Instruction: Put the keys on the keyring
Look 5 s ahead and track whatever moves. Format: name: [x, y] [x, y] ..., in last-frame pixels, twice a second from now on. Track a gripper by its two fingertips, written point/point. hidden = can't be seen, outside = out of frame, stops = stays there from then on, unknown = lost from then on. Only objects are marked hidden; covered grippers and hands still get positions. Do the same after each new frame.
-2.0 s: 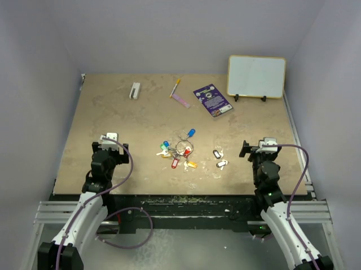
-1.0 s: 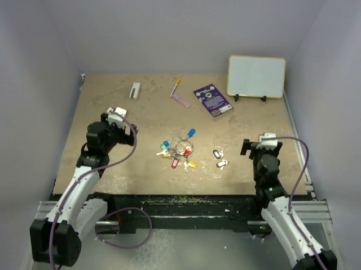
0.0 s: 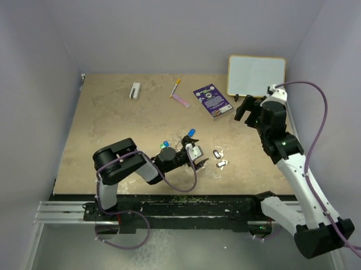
robot's left gripper: [200, 140]/[209, 157] [215, 147]/[220, 164] [220, 149]/[223, 163] [222, 149]/[225, 162] [223, 151]/[225, 161] [225, 153]/[226, 159] [222, 152]/[224, 159] [221, 154]/[222, 159] [222, 154]/[223, 159] [223, 154]/[223, 158] [225, 155]/[225, 156]
robot's right gripper: [238, 108]/[258, 114] [248, 115]/[263, 120] [250, 121]/[263, 126] [252, 122]/[262, 126] [252, 122]/[262, 125] [253, 122]/[262, 125] [254, 122]/[263, 126] [255, 123]/[264, 127] [258, 126]/[267, 130] stops

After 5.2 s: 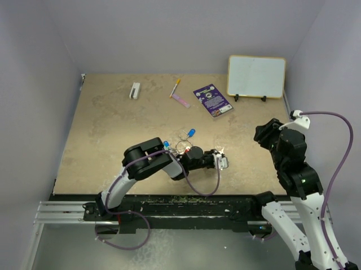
keyring with colorful tagged keys: [179, 151] [179, 151] [179, 151] [179, 151] [179, 151] [179, 151] [179, 151] [179, 151] [179, 151] [179, 149] [174, 128]
key with black tag: [219, 152] [204, 137] [188, 121] [168, 111] [154, 111] [150, 116] [147, 116] [147, 116] [147, 116] [148, 116] [150, 109]
robot's left gripper: [225, 155]/[225, 156] [215, 137]/[215, 137] [196, 116]/[196, 116] [169, 106]/[169, 106] [152, 108]/[152, 108] [150, 111]/[150, 111] [148, 112]/[148, 111] [148, 112]/[148, 112] [148, 112]/[148, 112] [148, 112]/[149, 112] [150, 104]/[150, 104]
robot's right gripper: [258, 126]/[267, 130] [253, 125]/[263, 129] [236, 120]/[249, 124] [218, 117]/[225, 118] [185, 124]/[192, 124] [181, 132]/[187, 130] [179, 133]/[184, 131] [179, 138]/[183, 137] [181, 139]/[183, 138] [184, 140]/[184, 140] [172, 116]/[172, 116]

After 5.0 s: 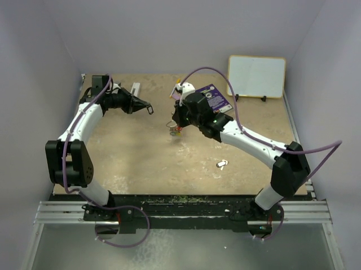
keyring with colorful tagged keys: [175, 128] [159, 132] [159, 117] [155, 117] [154, 124] [152, 122] [151, 119] [151, 120] [165, 128] [175, 139] [182, 142]
key with black tag: [149, 109] [152, 109] [152, 108] [152, 107] [152, 105] [152, 105] [152, 105] [152, 105] [151, 117] [151, 120] [151, 120]
robot's left gripper: [150, 104]/[150, 104] [153, 104]/[153, 104] [152, 104]/[152, 104] [152, 102]/[152, 102] [152, 101]/[152, 101] [152, 101]/[152, 101] [152, 102]/[152, 102] [152, 102]/[152, 102] [151, 113]/[151, 113] [150, 115]/[150, 115] [150, 116]/[150, 115]
robot's right gripper: [173, 117]/[173, 117] [159, 111]/[159, 111] [157, 107]/[157, 107] [154, 103]/[154, 103] [151, 104]/[151, 104] [150, 105]/[150, 105] [151, 104]/[151, 104] [151, 104]/[151, 104] [165, 112]/[165, 112] [174, 128]/[174, 128] [191, 127]/[191, 127]

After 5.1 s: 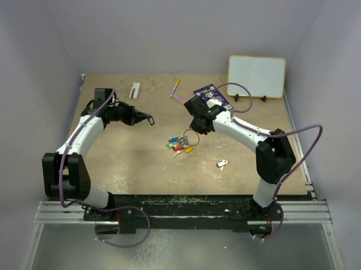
keyring with colorful tagged keys: [184, 143] [190, 145] [192, 147] [193, 147] [197, 146] [202, 146] [205, 145] stops
robot's right gripper: [196, 129]/[196, 129] [210, 138]/[221, 147] [198, 131]/[205, 133] [187, 139]/[190, 138] [188, 146]/[191, 144] [193, 144]/[196, 143] [205, 128]/[211, 128] [205, 132]/[207, 132] [203, 136]/[205, 136] [204, 134]/[206, 134] [206, 137]/[208, 137]

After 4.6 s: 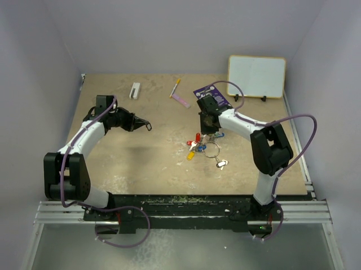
keyring with colorful tagged keys: [205, 145] [205, 145] [205, 145] [205, 145] [195, 137] [178, 128] [168, 125] [166, 125] [164, 125] [163, 124] [161, 124]
key with black tag: [148, 125] [148, 125] [148, 125] [151, 121] [158, 113] [163, 109] stops
robot's left gripper: [147, 122]/[148, 122] [147, 122]/[147, 121] [147, 122]/[147, 121] [148, 120]/[148, 120] [160, 108]/[161, 107] [163, 105]/[163, 104] stops
robot's right gripper: [204, 133]/[207, 133] [207, 138]/[209, 138] [207, 140]/[208, 139] [210, 142]/[210, 142] [197, 117]/[197, 117] [179, 109]/[179, 109] [166, 112]/[166, 112] [163, 105]/[163, 105] [163, 107]/[163, 107] stops

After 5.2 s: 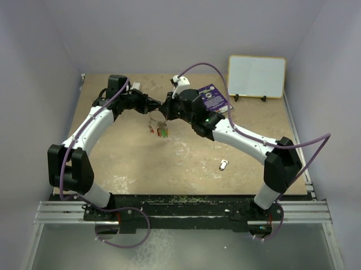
keyring with colorful tagged keys: [159, 124] [158, 122] [158, 122] [158, 121] [163, 119] [164, 116] [164, 117] [158, 124] stops
key with black tag: [163, 106] [163, 106] [164, 106] [165, 105] [167, 103] [167, 100] [163, 101] [159, 110] [165, 118] stops
robot's left gripper: [164, 104]/[164, 103] [164, 103]/[164, 103] [164, 103]/[164, 103] [163, 104]/[163, 104] [164, 101]/[164, 101] [165, 99]/[165, 99] [159, 96]/[159, 96] [158, 105]/[158, 105] [143, 106]/[160, 105] [148, 104]/[165, 105] [147, 103]/[164, 104]
robot's right gripper: [160, 108]/[160, 108] [159, 108]/[159, 108] [158, 109]/[158, 109] [158, 111]/[158, 111] [157, 122]/[157, 122] [168, 124]/[171, 123] [185, 117]/[199, 116] [208, 150]/[219, 153] [222, 167]/[233, 175] [228, 162]/[233, 165] [227, 164]/[227, 164]

